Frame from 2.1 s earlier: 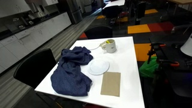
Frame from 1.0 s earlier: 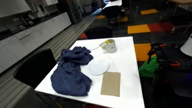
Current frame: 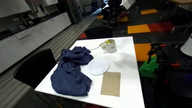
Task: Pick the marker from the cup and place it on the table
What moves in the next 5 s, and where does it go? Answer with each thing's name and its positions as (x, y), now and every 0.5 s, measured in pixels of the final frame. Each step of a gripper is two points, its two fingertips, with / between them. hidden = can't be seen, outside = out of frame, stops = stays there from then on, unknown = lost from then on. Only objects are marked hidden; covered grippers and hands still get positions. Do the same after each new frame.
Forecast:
gripper: (109, 20)/(104, 24) (112, 27)/(106, 31) (114, 32)/(108, 36) (113, 30)/(107, 34) (112, 33)/(108, 37) (111, 37)/(109, 39) (111, 38)/(109, 40) (111, 40)/(109, 42) (110, 41)/(109, 43) (110, 43)/(108, 45) (109, 41)/(108, 43)

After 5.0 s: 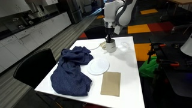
yellow marker: (110, 45) (108, 36) (105, 29) (103, 30) (103, 36) (106, 45) (110, 52) (115, 59) (115, 64) (116, 64) (120, 63)
gripper: (109, 41)/(108, 43) (108, 34)/(107, 36) (103, 25)/(103, 26) (101, 27)/(100, 29) (101, 33)/(100, 35) (103, 42)/(102, 44) (109, 50)/(107, 51) (114, 55)/(112, 56) (114, 61)/(112, 62) (115, 61)/(110, 64) (114, 55)/(104, 61)

